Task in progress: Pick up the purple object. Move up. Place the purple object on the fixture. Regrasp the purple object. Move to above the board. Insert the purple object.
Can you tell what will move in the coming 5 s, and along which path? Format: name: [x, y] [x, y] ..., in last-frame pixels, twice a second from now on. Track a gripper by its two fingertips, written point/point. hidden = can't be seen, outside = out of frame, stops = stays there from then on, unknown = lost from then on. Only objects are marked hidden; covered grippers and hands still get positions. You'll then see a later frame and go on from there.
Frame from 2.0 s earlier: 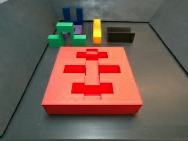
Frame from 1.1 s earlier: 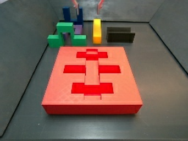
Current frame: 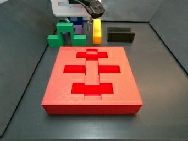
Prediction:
purple U-shaped block: [71, 32] [71, 32] [71, 32] [71, 32] [71, 31] [71, 31] [71, 31] [70, 23] [76, 15] [87, 4] [95, 1]
gripper: [88, 30]/[71, 30] [86, 34]/[70, 33] [86, 36]/[69, 36] [85, 38]/[69, 37] [81, 37]/[74, 37] [81, 37]/[74, 37] [81, 37]/[74, 37] [81, 28]/[73, 28] [87, 22]/[79, 21] [99, 8]/[90, 8] [109, 5]/[99, 5]

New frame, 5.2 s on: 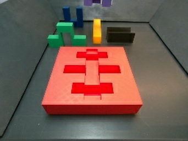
purple U-shaped block: [98, 0] [103, 1] [109, 7] [115, 13] [120, 19] [123, 24] [125, 29] [125, 30] [123, 30] stops
gripper: [111, 4]/[101, 4] [117, 4]/[107, 3] [123, 7]/[113, 6] [129, 13]/[119, 13] [135, 18]/[126, 19] [138, 26]/[129, 27] [140, 29]/[132, 29] [139, 29]/[130, 30] [137, 30]/[128, 30] [143, 29]/[124, 30] [145, 26]/[125, 26]

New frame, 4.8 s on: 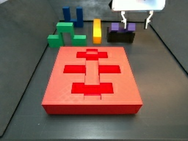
gripper: [145, 28]/[126, 29] [144, 22]/[124, 22] [143, 19]/[125, 17] [147, 19]/[128, 17] [148, 21]/[130, 19] [147, 19]/[129, 19] [146, 19]/[127, 17] [146, 19]/[126, 17] [144, 21]/[125, 19] [142, 25]/[123, 24] [139, 29]/[121, 28]

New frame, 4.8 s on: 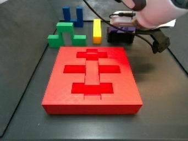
purple U-shaped block: [122, 30] [122, 30] [122, 30] [122, 24] [123, 18] [123, 15] hidden hidden hidden hidden [90, 6]
gripper: [140, 28]/[122, 27] [135, 30]/[124, 30] [133, 29]/[125, 29] [134, 28]/[125, 28] [132, 29]/[124, 29] [139, 3]/[129, 3] outside outside outside outside outside

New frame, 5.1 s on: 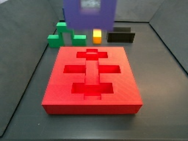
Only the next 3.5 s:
purple U-shaped block: [90, 6] [103, 38] [108, 59] [104, 68] [100, 71] [93, 72] [92, 73] [92, 75]
gripper: outside [130, 32]/[111, 33] [133, 53]/[115, 53] [128, 64]/[111, 64] [124, 67]/[107, 67] [118, 68]/[101, 68] [119, 69]/[102, 69] [116, 70]/[99, 70]

